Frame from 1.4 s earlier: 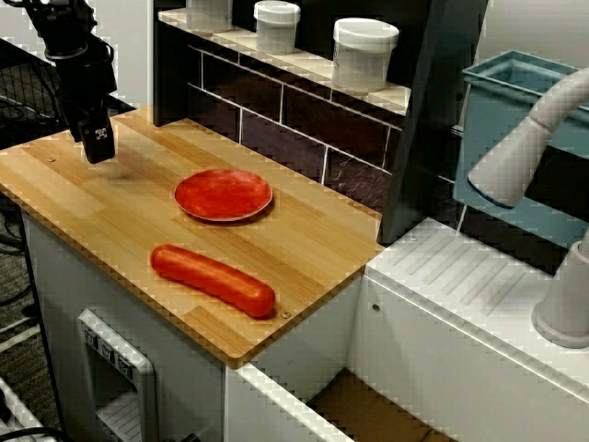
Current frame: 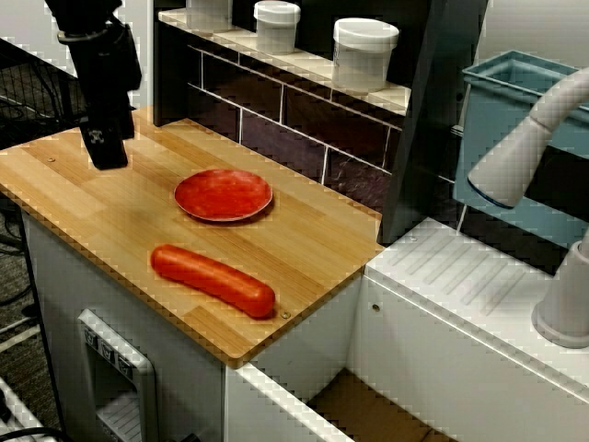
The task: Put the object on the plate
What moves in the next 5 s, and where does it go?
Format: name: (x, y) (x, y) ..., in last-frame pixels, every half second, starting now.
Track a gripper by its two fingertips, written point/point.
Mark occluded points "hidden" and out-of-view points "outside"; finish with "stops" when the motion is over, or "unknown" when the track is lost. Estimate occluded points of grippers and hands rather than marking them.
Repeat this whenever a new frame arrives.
red sausage: (213, 280) (213, 280) (213, 280) (214, 279) (215, 278) (208, 267) (198, 178) (208, 120) (223, 151) (229, 182) (231, 183)
black robot gripper: (111, 167)/(124, 137) (129, 206)/(148, 169) (147, 246)/(170, 204) (169, 273)/(190, 231) (192, 290)/(212, 249) (187, 281)/(199, 255) (179, 192)/(187, 172) (194, 133)/(199, 115) (211, 163)/(214, 146) (215, 194)/(219, 173) (207, 200)/(215, 166)

